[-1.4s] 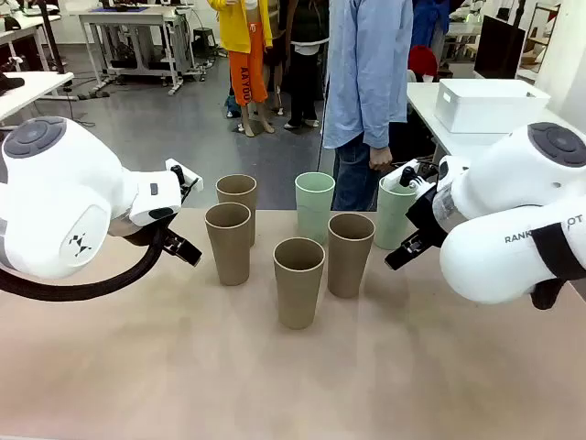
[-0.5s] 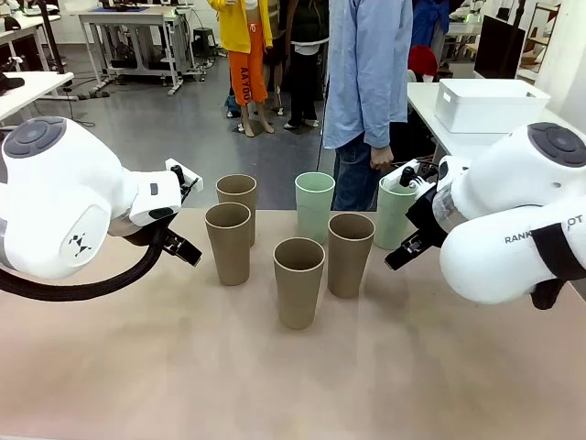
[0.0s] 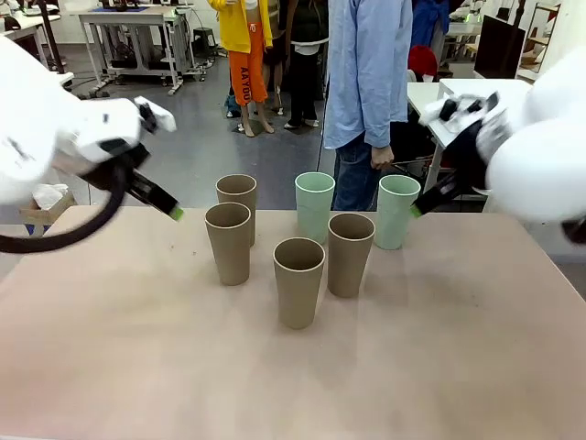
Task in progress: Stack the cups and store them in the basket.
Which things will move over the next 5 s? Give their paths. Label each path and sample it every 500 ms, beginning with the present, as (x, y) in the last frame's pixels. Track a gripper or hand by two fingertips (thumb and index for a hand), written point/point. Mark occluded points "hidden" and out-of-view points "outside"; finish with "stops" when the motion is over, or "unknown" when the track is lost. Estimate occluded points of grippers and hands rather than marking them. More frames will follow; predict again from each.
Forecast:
hand on the left: outside outside outside outside outside outside outside (322, 169)/(315, 170) (276, 190)/(268, 190) (250, 192)/(242, 195) (239, 192)/(231, 196)
hand on the right: (392, 164)/(385, 168) (392, 164)/(385, 167) (392, 164)/(385, 167) (392, 164)/(385, 167) (392, 164)/(386, 167) (390, 164)/(384, 168) (393, 154)/(387, 158) (397, 150)/(391, 154) (366, 175)/(370, 176) (352, 186)/(357, 187) (350, 189)/(355, 192)
robot's left gripper: (181, 219)/(152, 200) (106, 192)/(98, 168) (29, 207)/(43, 180) (13, 212)/(33, 185) stops
robot's right gripper: (444, 197)/(410, 215) (513, 164)/(497, 189) (571, 176)/(573, 205) (583, 189)/outside (582, 186)/outside (583, 190)/outside stops

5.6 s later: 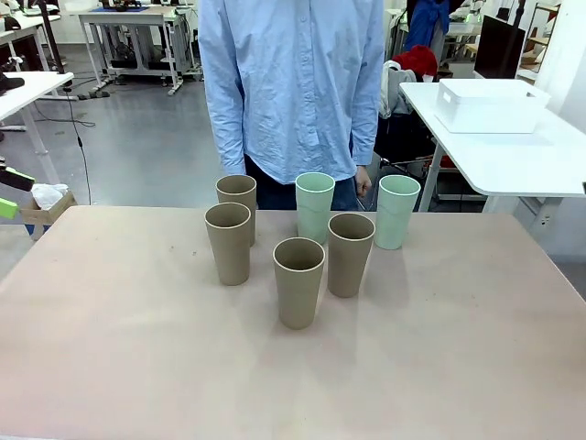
hand on the left: (247, 195)/(240, 199) (235, 191)/(228, 194) (246, 188)/(239, 192) (249, 187)/(242, 191) stops
hand on the right: (358, 193)/(363, 195) (349, 197)/(354, 199) (348, 203)/(353, 204) (350, 200)/(355, 202) stops
robot's left gripper: (12, 210)/(30, 183) (12, 210)/(30, 184) (65, 200)/(84, 179) (114, 209)/(135, 189) (136, 203)/(153, 184) (138, 208)/(156, 189) (167, 253)/(184, 228) (186, 257)/(200, 232) (188, 256)/(201, 232) (196, 255)/(207, 231) (203, 254)/(214, 231)
robot's right gripper: (583, 191)/outside (583, 191)/outside (520, 170)/(529, 195) (469, 181)/(483, 198) (458, 188)/(470, 204) (459, 191)/(471, 206) (432, 204)/(441, 221) (406, 205)/(414, 221) (407, 205)/(414, 222) (403, 201)/(410, 218) (398, 205)/(405, 221)

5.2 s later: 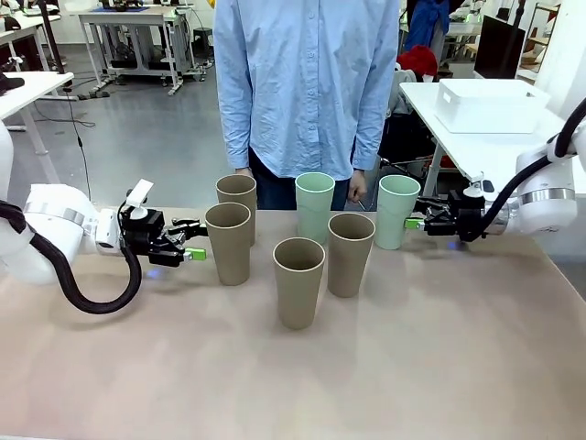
brown cup: (230, 244) (230, 244) (230, 244) (232, 244) (234, 244) (236, 243) (237, 244) stops
mint green cup: (396, 212) (394, 211) (392, 211) (388, 210) (384, 209) stops
robot's left gripper: (206, 255)/(217, 232) (216, 257)/(227, 234) (221, 257)/(231, 233) (226, 256)/(236, 233) (232, 258)/(242, 235) (234, 255)/(243, 233) (240, 258)/(250, 237) (249, 261)/(257, 240) (251, 260)/(258, 240) (257, 256)/(260, 244) (252, 260)/(259, 240)
robot's right gripper: (397, 206)/(404, 222) (397, 206)/(403, 221) (390, 207)/(396, 222) (380, 208)/(386, 223) (372, 208)/(378, 222) (368, 207)/(374, 221) stops

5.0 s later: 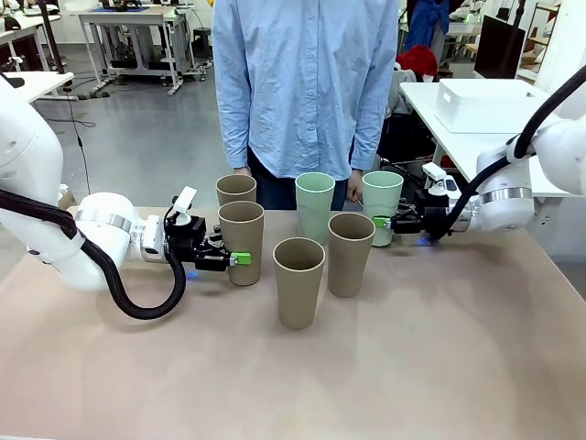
brown cup: (242, 243) (222, 222) (168, 198) (127, 215) (112, 225) stops
brown cup: (237, 210) (236, 210) (236, 210) (236, 210) (236, 210) (236, 210) (236, 210) (236, 210) (224, 179) (157, 98) (99, 131)
mint green cup: (381, 208) (399, 192) (441, 181) (472, 215) (484, 230) stops
mint green cup: (314, 208) (314, 208) (314, 208) (314, 208) (314, 208) (314, 208) (314, 208) (315, 208) (345, 173) (456, 100) (510, 152)
hand on the left: (251, 187)/(244, 191) (252, 187)/(244, 191) (253, 187)/(245, 191) (253, 187)/(246, 191) (254, 187)/(246, 191) (254, 187)/(246, 191) (254, 180)/(242, 184) (255, 159)/(229, 164) (244, 152)/(229, 157) (189, 72)/(143, 39) (137, 106)/(74, 75)
hand on the right: (349, 199)/(354, 201) (350, 198)/(355, 201) (350, 198)/(355, 201) (350, 198)/(355, 201) (351, 199)/(356, 202) (352, 200)/(357, 203) (344, 190)/(352, 194) (313, 157)/(329, 166) (340, 145)/(354, 149) (454, 53)/(488, 35) (478, 121)/(543, 99)
robot's left gripper: (252, 260)/(259, 240) (234, 238)/(241, 218) (178, 217)/(191, 196) (136, 238)/(152, 212) (125, 248)/(141, 219) stops
robot's right gripper: (364, 208)/(371, 222) (380, 192)/(387, 207) (418, 180)/(431, 197) (441, 213)/(457, 241) (451, 225)/(467, 256) stops

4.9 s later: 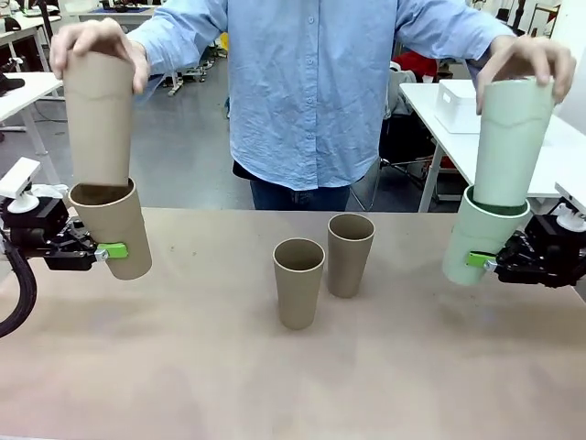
brown cup: (99, 119) (101, 174) (104, 201) stops
brown cup: (299, 282) (299, 282) (299, 283) (294, 267) (209, 168) (95, 90) (95, 162) (94, 175) stops
brown cup: (349, 255) (349, 255) (349, 256) (357, 229) (429, 145) (516, 105) (508, 163) (505, 183) stops
mint green cup: (512, 143) (501, 186) (494, 210) stops
hand on the left: (139, 91)/(78, 52) (135, 146)/(69, 134) (209, 198)/(157, 198) (310, 240)/(281, 251) (239, 146)/(198, 136) (137, 63)/(75, 35) (130, 139)/(45, 122) (137, 103)/(55, 95) (231, 179)/(223, 178) (251, 201)/(244, 201) (240, 203)/(233, 203)
hand on the right: (480, 112)/(544, 83) (471, 149)/(540, 141) (413, 184)/(458, 195) (344, 190)/(350, 214) (411, 113)/(443, 102) (482, 82)/(551, 49) (475, 138)/(547, 129) (473, 103)/(559, 105) (391, 194)/(397, 198) (355, 205)/(361, 209) (360, 192)/(365, 193)

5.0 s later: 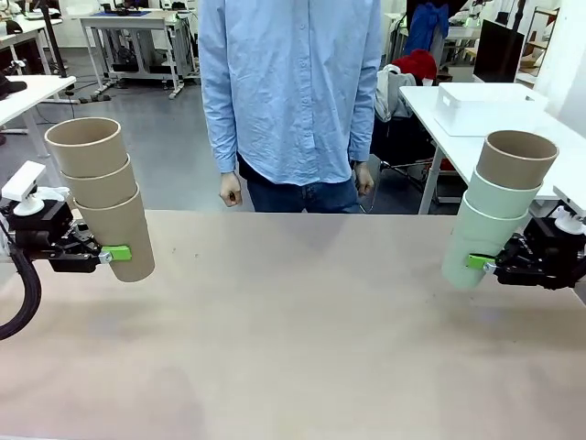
white plastic basket: (491, 106) (491, 106) (491, 106) (491, 106) (491, 106) (491, 106) (491, 106) (491, 106) (484, 101) (474, 92) (463, 83)
hand on the left: (240, 203)/(233, 203) (253, 206)/(245, 208) (234, 202)/(227, 202) (263, 204)/(256, 206) (292, 206)/(285, 211) outside outside (450, 87)/(449, 102) (448, 81)/(449, 91) (445, 71)/(449, 73) (442, 62)/(449, 56)
hand on the right: (360, 192)/(365, 193) (370, 200)/(375, 202) (356, 199)/(362, 201) outside outside outside (419, 149)/(415, 150) (506, 103)/(510, 97) (527, 80)/(534, 75) (506, 74)/(511, 75) (485, 67)/(489, 74)

